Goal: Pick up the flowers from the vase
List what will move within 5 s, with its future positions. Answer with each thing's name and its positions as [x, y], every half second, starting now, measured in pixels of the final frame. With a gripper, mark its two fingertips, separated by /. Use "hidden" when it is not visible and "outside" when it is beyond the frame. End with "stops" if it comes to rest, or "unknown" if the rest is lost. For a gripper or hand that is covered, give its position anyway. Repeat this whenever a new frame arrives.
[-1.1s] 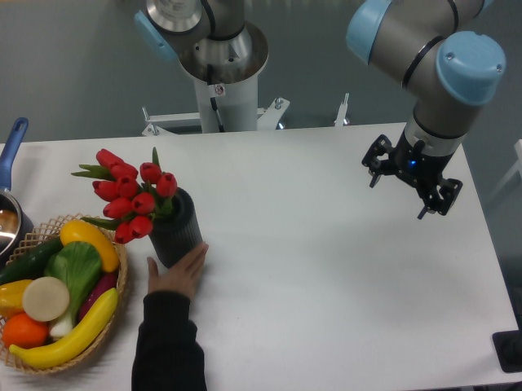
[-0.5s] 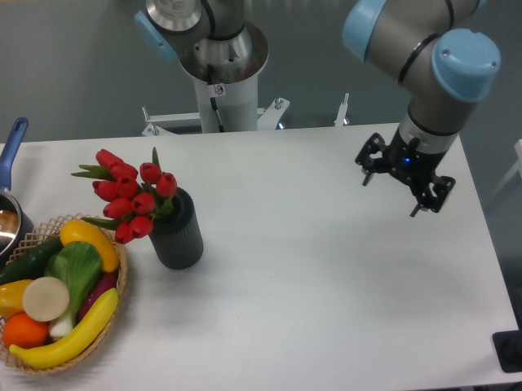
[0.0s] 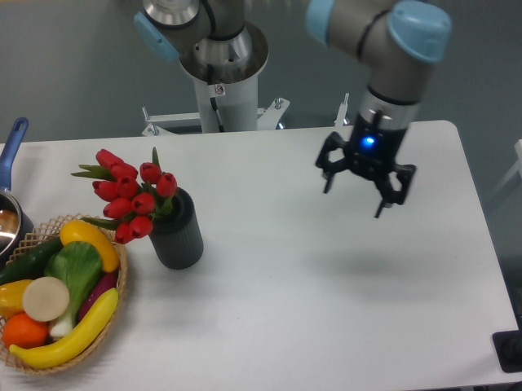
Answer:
red tulip bouquet: [135, 196] [135, 196] [135, 196] [135, 196] [135, 196] [133, 197] [131, 194] [134, 180] [139, 153] [148, 116] [250, 147]
gripper: [379, 211]/[331, 189] [328, 214]/[278, 192] [279, 216]/[232, 187] [220, 200]/[183, 168] [173, 204]/[143, 168] [158, 213]/[138, 185] [151, 201]/[151, 201] [149, 192]/[149, 192] [151, 167]/[151, 167] [141, 129]/[141, 129] [262, 159]/[262, 159]

